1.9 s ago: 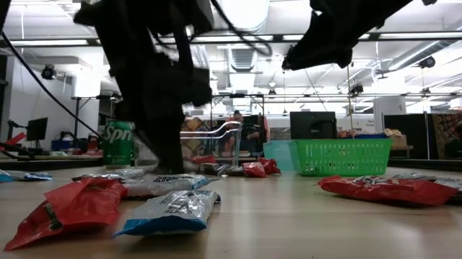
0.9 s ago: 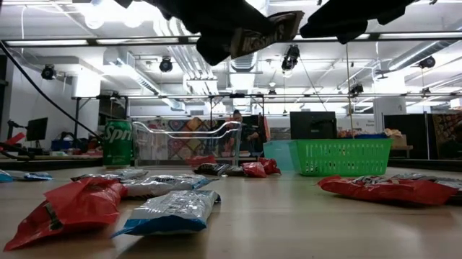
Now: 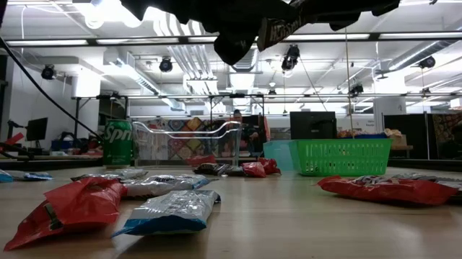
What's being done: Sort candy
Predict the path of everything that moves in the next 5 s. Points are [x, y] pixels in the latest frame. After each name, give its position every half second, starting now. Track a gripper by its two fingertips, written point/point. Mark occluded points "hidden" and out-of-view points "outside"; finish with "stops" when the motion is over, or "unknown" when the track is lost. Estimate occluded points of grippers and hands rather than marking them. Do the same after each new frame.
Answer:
brown Hershey's bar: [284, 26] [286, 52] [326, 134] hidden hidden hidden hidden hidden hidden hidden hidden
brown Hershey's bar: [96, 178] [96, 178] [96, 178] [96, 178] [96, 178] [96, 178] [96, 178] [104, 173] [143, 146] [221, 75] [228, 69]
white and blue Hershey's bar: [123, 173] [123, 173] [123, 173] [123, 173] [123, 173] [123, 173] [123, 173] [123, 173] [127, 174] [134, 173] [134, 173]
robot's left gripper: [294, 23]/[294, 22] [266, 53]/[266, 41] [203, 103]/[205, 99] [172, 121]/[175, 118] [121, 131]/[112, 130] [102, 152]/[90, 154] [98, 176]/[78, 184] [93, 187]/[80, 193] [149, 150]/[148, 151] [219, 81]/[219, 81] [226, 74]/[227, 74]
robot's right gripper: [300, 12]/[295, 17] [298, 36]/[298, 37] [333, 114]/[334, 114] [328, 110]/[333, 110] [325, 108]/[332, 109] [322, 107]/[329, 108] [322, 107]/[329, 108] [323, 106]/[329, 107] [313, 93]/[317, 96] [254, 39]/[258, 45] [240, 54]/[247, 57]

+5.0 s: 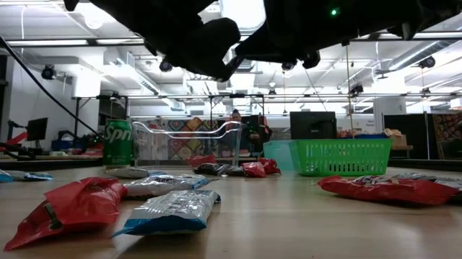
brown Hershey's bar: [228, 69] [230, 66] [231, 65] [272, 79] [320, 123] [322, 133] [324, 135] hidden hidden hidden hidden
robot's left gripper: [226, 74]/[227, 74] [228, 71]/[229, 72] [227, 71]/[230, 72] [221, 76]/[230, 80] [230, 72]/[236, 72] [201, 92]/[199, 92] [176, 94]/[173, 93] [167, 71]/[166, 68] [159, 59]/[160, 56] [148, 52]/[149, 49] [149, 55]/[149, 52]
robot's right gripper: [240, 54]/[247, 57] [237, 54]/[241, 56] [239, 54]/[239, 54] [280, 71]/[280, 71] [323, 109]/[324, 109] [321, 125]/[321, 125] [317, 123]/[328, 124] [286, 90]/[297, 93] [250, 109]/[262, 110] [244, 154]/[257, 152] [249, 165]/[256, 164]

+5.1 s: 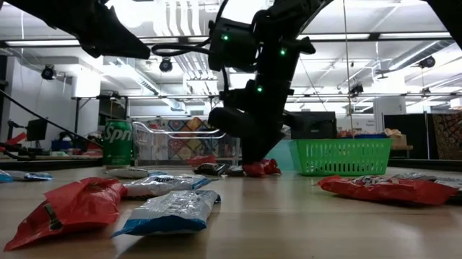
red KitKat bar: [253, 170] [249, 168] [249, 168] [249, 168] [250, 170] [249, 143] [243, 98] [236, 50] [230, 2] [238, 22] [233, 56]
robot's left gripper: [149, 55]/[149, 52] [155, 43]/[153, 36] [175, 48]/[171, 42] [179, 45]/[175, 39] [180, 46]/[177, 40] [180, 45]/[177, 38] [189, 27]/[174, 6] [218, 10]/outside outside [223, 10]/[223, 9] [219, 50]/[219, 50]
robot's right gripper: [250, 165]/[253, 164] [243, 115]/[243, 115] [257, 130]/[258, 130] [247, 151]/[252, 144] [248, 177]/[253, 168] [248, 144]/[248, 144] [249, 25]/[249, 25] outside outside [261, 12]/[261, 12] [276, 35]/[279, 39]

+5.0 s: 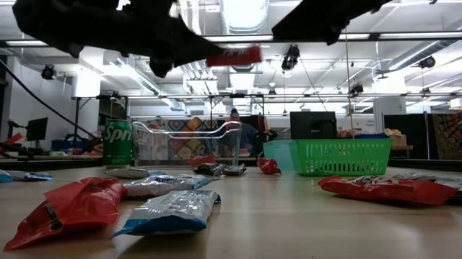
red KitKat bar: [233, 56] [198, 106] [169, 149] [160, 163] stops
brown Hershey's bar: [411, 180] [411, 180] [411, 180] [411, 180] [411, 180] [410, 180] [403, 179] [396, 178] [369, 158] [342, 137] [326, 124]
robot's left gripper: [219, 50]/[219, 50] [177, 115]/[177, 115] [177, 129]/[178, 130] [182, 122]/[184, 124] [212, 104]/[213, 103] [215, 48]/[214, 45] [209, 27]/[207, 22] [209, 28]/[207, 23] [209, 45]/[206, 40] [200, 51]/[197, 44] [195, 54]/[192, 47]
robot's right gripper: [276, 35]/[279, 39] [283, 65]/[289, 69] [288, 79]/[294, 85] [328, 92]/[333, 108] [385, 110]/[392, 123] [426, 143]/[403, 145] [412, 181]/[387, 174] [397, 181]/[397, 181] [317, 62]/[317, 62] [319, 105]/[319, 105] [324, 118]/[326, 118]

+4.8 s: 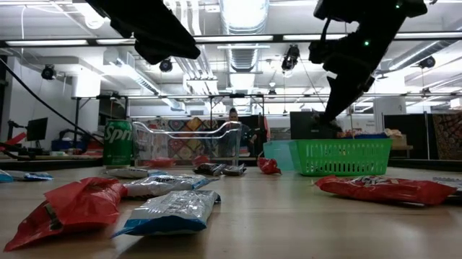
white and blue Hershey's bar: [134, 173] [134, 173] [134, 173] [134, 173] [146, 161] [159, 149] [177, 127] [218, 63] [223, 78] [230, 79] [246, 81]
robot's left gripper: [196, 53]/[193, 46] [189, 64]/[185, 57] [147, 109]/[142, 107] [133, 144]/[126, 147] [128, 172]/[120, 179] [123, 179]/[122, 180] [184, 117]/[184, 117] [211, 70]/[211, 70] [217, 82]/[217, 82] [221, 80]/[221, 79] [201, 95]/[202, 89]
robot's right gripper: [326, 118]/[327, 118] [319, 113]/[322, 113] [317, 110]/[320, 111] [314, 108]/[316, 109] [305, 102]/[308, 104] [302, 100]/[305, 102] [268, 65]/[270, 73] [243, 64]/[246, 64] [240, 56]/[240, 57] [243, 60]/[243, 60] [259, 62]/[259, 62]

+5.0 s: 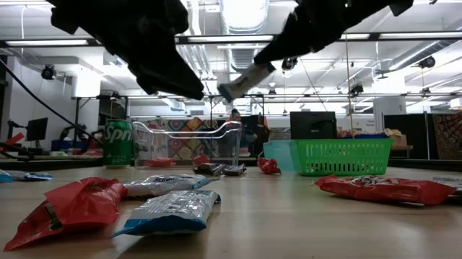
white and blue Hershey's bar: [246, 81] [281, 116] [302, 137] hidden hidden hidden hidden hidden hidden hidden hidden
white and blue Hershey's bar: [165, 186] [165, 186] [165, 186] [165, 186] [165, 186] [163, 185] [160, 185] [159, 178] [167, 148] [192, 84] [202, 67]
red KitKat bar: [71, 210] [71, 210] [71, 210] [71, 210] [71, 210] [73, 209] [78, 207] [81, 206] [78, 210] stops
robot's left gripper: [201, 95]/[202, 89] [199, 87]/[199, 80] [195, 92]/[195, 86] [186, 103]/[184, 99] [169, 111]/[165, 105] [159, 108]/[149, 102] [174, 158]/[156, 160] [168, 189]/[149, 196] [168, 173]/[164, 175] [202, 68]/[203, 71] [207, 72]/[209, 75]
robot's right gripper: [259, 62]/[259, 62] [301, 116]/[301, 116] [298, 124]/[298, 124] [296, 124]/[300, 122] [285, 97]/[288, 99] [285, 73]/[287, 78] [297, 56]/[297, 64] [298, 55]/[298, 62] [293, 48]/[294, 55] [242, 62]/[246, 68] [226, 58]/[231, 65]

